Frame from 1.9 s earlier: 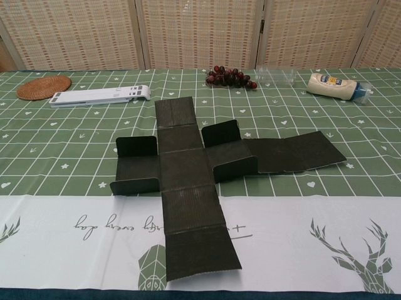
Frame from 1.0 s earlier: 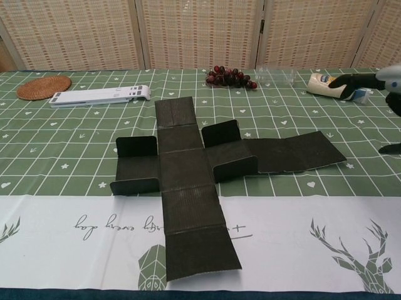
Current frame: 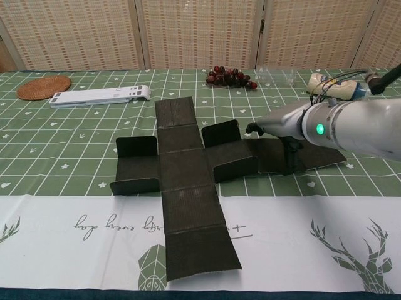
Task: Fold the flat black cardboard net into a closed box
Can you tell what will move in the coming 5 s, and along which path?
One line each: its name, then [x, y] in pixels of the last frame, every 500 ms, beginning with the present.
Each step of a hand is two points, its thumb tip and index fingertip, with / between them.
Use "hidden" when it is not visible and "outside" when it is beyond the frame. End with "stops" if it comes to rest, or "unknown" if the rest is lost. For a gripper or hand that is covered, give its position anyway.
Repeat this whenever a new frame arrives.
black cardboard box: [208, 175] [208, 174] [207, 174] [203, 173] [199, 173] [197, 173] [196, 172] [196, 171] [196, 170] [194, 170] [190, 174]
left robot hand: outside outside outside outside [58, 170]/[82, 116] [62, 167]/[82, 112] [79, 164]/[95, 108] [100, 166]/[115, 111] [112, 168]/[127, 111] [124, 160]/[136, 106] [138, 169]/[148, 116]
right robot hand: [287, 173]/[259, 134] [284, 173]/[258, 136] [281, 174]/[253, 138] [277, 172]/[248, 136] [274, 170]/[244, 132] [270, 169]/[239, 126] [266, 166]/[234, 121] [265, 165]/[233, 120] [262, 166]/[232, 121] [256, 161]/[222, 119] [253, 154]/[208, 118]

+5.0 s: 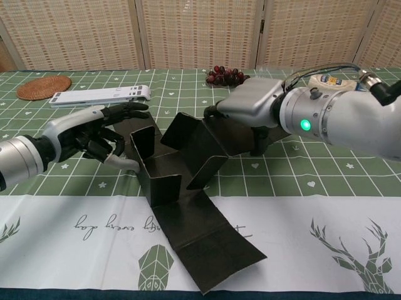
black cardboard box: [190, 174] [188, 178] [186, 181] [185, 184] [186, 184] [189, 184] [188, 186] [184, 185] [173, 178] [156, 164] [131, 129]
left robot hand: [138, 169]/[148, 116] [137, 180]/[149, 129] [138, 188]/[150, 138] [139, 192]/[149, 142] [142, 197]/[148, 151] [144, 200]/[148, 155] [143, 195]/[147, 153] [140, 190]/[145, 150] [131, 182]/[137, 144] [116, 163]/[122, 134] [90, 124]/[98, 105]
right robot hand: [253, 154]/[208, 118] [242, 150]/[190, 120] [233, 147]/[175, 122] [225, 149]/[164, 126] [213, 146]/[172, 134] [205, 142]/[172, 135] [205, 142]/[160, 128] [207, 142]/[152, 112] [206, 133]/[152, 88] [222, 121]/[175, 65] [268, 122]/[238, 71]

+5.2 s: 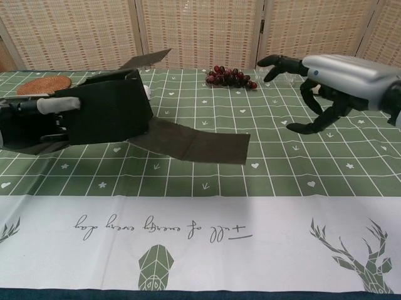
black cardboard box: [120, 111] [112, 73] [129, 73] [145, 94] [150, 112] [151, 119] [155, 134] [159, 148] [163, 158] [166, 164] [167, 166]
left robot hand: [79, 105]/[88, 89] [78, 60]/[86, 65] [94, 62]/[102, 66] [113, 98]/[117, 83] [121, 128]/[124, 98] [130, 142]/[131, 105] [139, 157]/[138, 116] [143, 168]/[142, 124] [145, 177]/[148, 130] [147, 184]/[153, 134] [148, 188]/[154, 137]
right robot hand: [288, 126]/[266, 80] [284, 168]/[268, 137] [233, 171]/[217, 140] [220, 168]/[206, 141] [234, 166]/[217, 142] [244, 160]/[214, 133] [235, 157]/[201, 124] [217, 152]/[190, 118] [205, 159]/[180, 123] [204, 175]/[177, 143] [200, 178]/[174, 155]

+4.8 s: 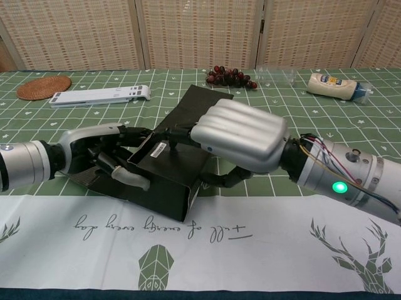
black cardboard box: [167, 166] [167, 166] [168, 166] [168, 166] [167, 165] [167, 164] [168, 161] [168, 162] [164, 165] [159, 160] [153, 157]
left robot hand: [148, 187]/[154, 137] [147, 189]/[154, 137] [148, 189]/[155, 136] [147, 188]/[157, 136] [146, 186]/[156, 134] [146, 184]/[155, 134] [146, 182]/[153, 133] [136, 175]/[149, 127] [114, 160]/[131, 114] [94, 145]/[111, 98] [89, 145]/[107, 99]
right robot hand: [200, 177]/[173, 149] [199, 179]/[175, 166] [198, 179]/[174, 167] [194, 180]/[172, 168] [197, 187]/[174, 174] [197, 187]/[174, 177] [200, 181]/[175, 168] [228, 166]/[195, 139] [263, 172]/[231, 142] [246, 168]/[221, 140] [233, 178]/[215, 137]

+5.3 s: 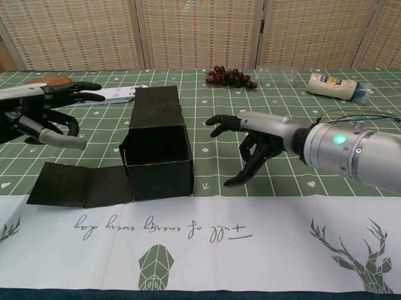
black cardboard box: [149, 156] [149, 156] [147, 153] [145, 140] [175, 87] [183, 59] [170, 67] [165, 81] [167, 98] [171, 122] [179, 143]
left robot hand: [85, 146]/[105, 99] [80, 139]/[99, 93] [71, 134]/[90, 89] [56, 121]/[71, 74] [30, 104]/[26, 50] [46, 93]/[28, 38] [64, 78]/[41, 20] [73, 73]/[57, 14] [94, 86]/[89, 24] [123, 117]/[128, 57] [144, 145]/[156, 108]
right robot hand: [225, 184]/[212, 136] [193, 186]/[196, 142] [172, 183]/[183, 136] [163, 167]/[179, 130] [192, 109]/[213, 88] [201, 81]/[225, 67] [189, 97]/[215, 76] [183, 117]/[208, 88] [180, 135]/[204, 102] [181, 157]/[202, 119] [187, 177]/[205, 134]

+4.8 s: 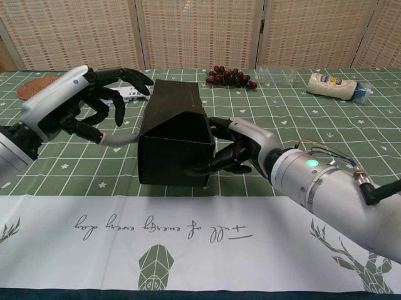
black cardboard box: [175, 137] [182, 150] [184, 157] [187, 160] [189, 164] [191, 166] [190, 167] [190, 169] stops
left robot hand: [138, 137]/[149, 94] [151, 156]/[164, 127] [153, 166]/[171, 143] [156, 171]/[178, 153] [158, 183]/[177, 167] [160, 187]/[179, 173] [148, 197]/[169, 170] [143, 205]/[165, 175] [149, 213]/[169, 181] [156, 213]/[172, 185] [158, 215]/[172, 187]
right robot hand: [184, 170]/[203, 130] [192, 185]/[206, 139] [193, 192]/[206, 143] [196, 196]/[207, 144] [202, 200]/[209, 144] [206, 202]/[211, 145] [207, 204]/[213, 146] [208, 207]/[213, 146] stops

